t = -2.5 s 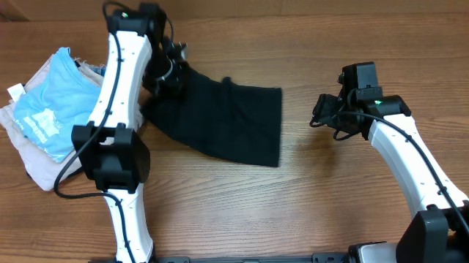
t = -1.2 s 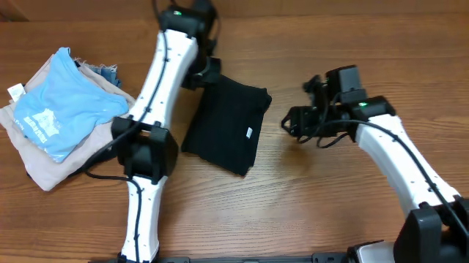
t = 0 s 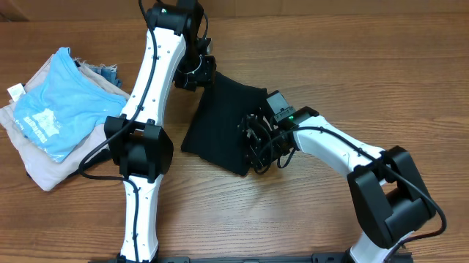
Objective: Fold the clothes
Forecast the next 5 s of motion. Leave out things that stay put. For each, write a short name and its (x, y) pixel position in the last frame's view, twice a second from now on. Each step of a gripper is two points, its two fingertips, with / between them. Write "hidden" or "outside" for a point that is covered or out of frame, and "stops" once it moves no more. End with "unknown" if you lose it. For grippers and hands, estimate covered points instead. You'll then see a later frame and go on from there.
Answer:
black garment: (226, 123) (231, 119) (233, 118) (235, 118) (240, 115) (240, 115) (239, 115) (241, 114) (242, 111) stops
robot's left gripper: (196, 89)/(213, 89) (195, 90)/(213, 90) (191, 87)/(213, 88) (191, 85)/(214, 87) (191, 85)/(214, 87) (198, 61)/(220, 66) (215, 76)/(218, 77) (215, 76)/(217, 76) (187, 71)/(208, 74) (189, 85)/(208, 82) (193, 106)/(215, 98)
robot's right gripper: (246, 164)/(254, 159) (257, 145)/(262, 142) (266, 120)/(283, 117) (253, 103)/(263, 104) (278, 81)/(289, 84) (274, 99)/(285, 101) (267, 103)/(277, 104) (272, 114)/(272, 114) (270, 112)/(289, 117) (289, 103)/(289, 103) (268, 124)/(269, 124)

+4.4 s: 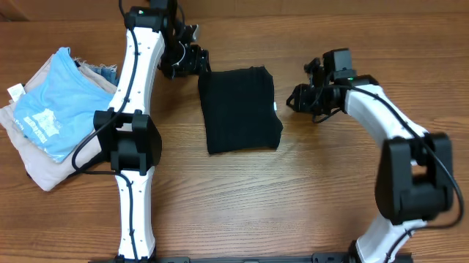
black garment: (240, 110) (240, 110) (240, 110) (259, 108) (267, 107) (267, 108) (268, 111) (213, 84) (148, 88) (84, 93) (70, 103)
robot's left gripper: (190, 77)/(210, 74) (189, 101)/(212, 94) (202, 114)/(224, 103) (232, 117)/(251, 107) (230, 111)/(253, 97) (246, 105)/(267, 97) (258, 108)/(259, 107) (209, 73)/(210, 73) (149, 63)/(150, 62) (67, 88)/(68, 87) (14, 118)/(47, 99)
robot's right gripper: (289, 103)/(294, 104) (267, 120)/(268, 120) (269, 130)/(270, 130) (270, 131)/(271, 131) (265, 123)/(265, 123) (265, 127)/(265, 127) (269, 130)/(269, 130) (294, 107)/(294, 107) (294, 108)/(294, 108) (294, 110)/(294, 110) (295, 116)/(295, 116)

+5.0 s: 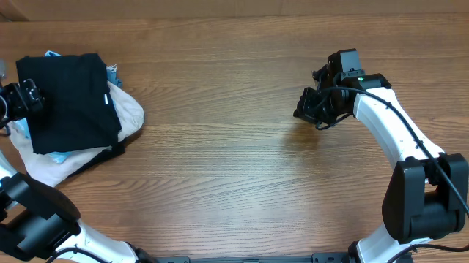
robot's left gripper: (14, 118)/(47, 99) (62, 77)/(63, 77) (75, 101)/(83, 97) (119, 80)/(154, 82) (133, 113)/(181, 118) (116, 116)/(169, 119) stops
robot's right gripper: (295, 116)/(295, 116) (295, 114)/(295, 114) (294, 114)/(295, 114) (321, 78)/(342, 76) (325, 101)/(366, 96) (321, 100)/(360, 97) (363, 134)/(414, 127) (342, 154)/(384, 149) (327, 151)/(364, 146) stops

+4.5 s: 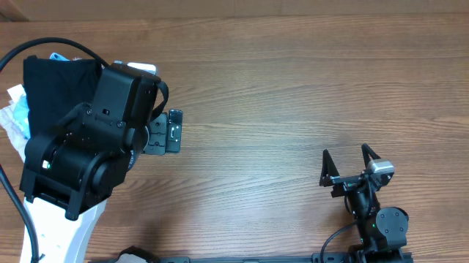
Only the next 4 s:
robot's left gripper: (116, 117)/(169, 119) (116, 116)/(169, 119) (86, 80)/(142, 73) (97, 122)/(147, 124) (122, 157)/(164, 159) stops

